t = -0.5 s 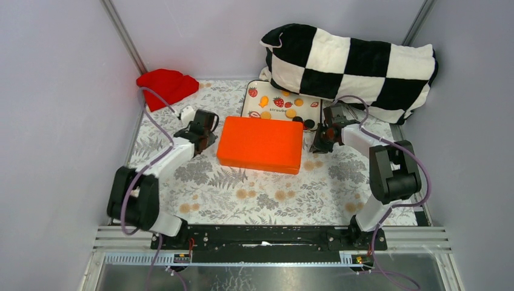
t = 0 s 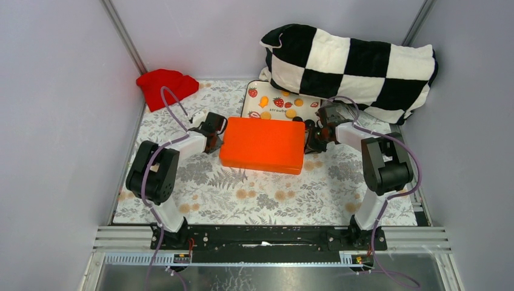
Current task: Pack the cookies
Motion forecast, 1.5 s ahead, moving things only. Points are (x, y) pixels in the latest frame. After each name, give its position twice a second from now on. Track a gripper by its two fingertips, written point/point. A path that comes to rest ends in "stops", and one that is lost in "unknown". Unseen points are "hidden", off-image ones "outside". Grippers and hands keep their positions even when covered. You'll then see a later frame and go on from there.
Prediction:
orange rectangular box: (263, 145) (263, 145) (267, 145) (284, 147)
robot's left gripper: (214, 147)/(214, 147) (217, 144)/(217, 144) (226, 143)/(226, 143) (247, 139)/(247, 139)
robot's right gripper: (302, 152)/(304, 152) (307, 150)/(309, 150) (320, 137)/(321, 138) (308, 141)/(309, 141)

